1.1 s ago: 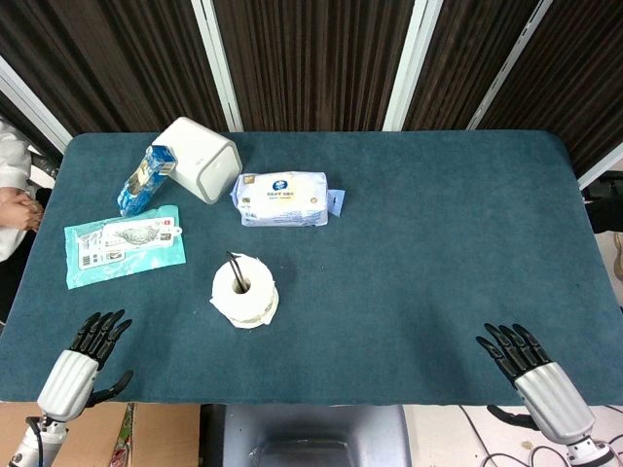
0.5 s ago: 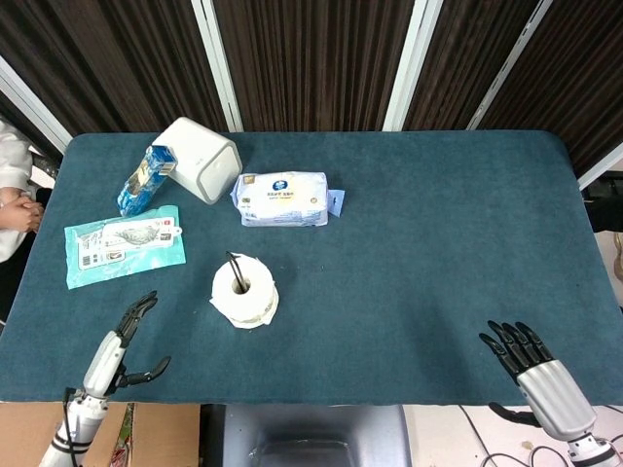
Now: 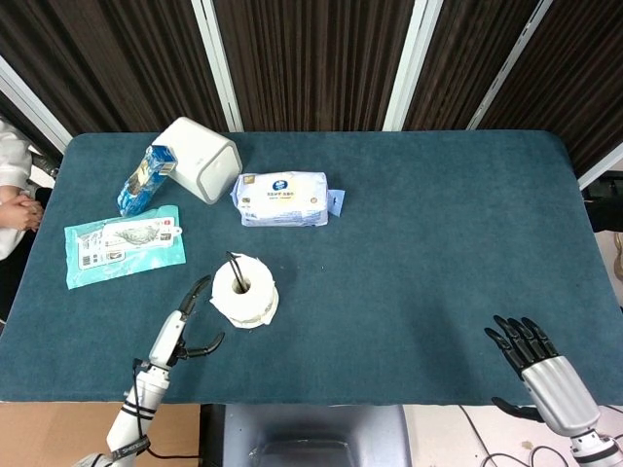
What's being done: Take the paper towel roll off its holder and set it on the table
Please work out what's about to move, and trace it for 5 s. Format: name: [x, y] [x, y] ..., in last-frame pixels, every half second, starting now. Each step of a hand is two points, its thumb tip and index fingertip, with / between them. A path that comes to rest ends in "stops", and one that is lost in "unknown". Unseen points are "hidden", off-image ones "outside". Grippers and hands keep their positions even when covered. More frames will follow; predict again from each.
white paper towel roll: [244, 291] [245, 287] [247, 285] [239, 265] [222, 232] [192, 203] [169, 222] [189, 278] [192, 291] stops
black wire paper towel holder: [245, 289] [245, 285] [246, 279] [251, 280] [261, 277] stops
left robot hand: [223, 334]/[210, 279] [240, 319]/[221, 268] [243, 309]/[222, 263] [236, 293]/[207, 246] [221, 265]/[181, 213] [193, 237]/[145, 184] [171, 254]/[130, 207] [187, 306]/[162, 260] [178, 319]/[155, 270] [155, 336]/[142, 287] [148, 361]/[153, 315]

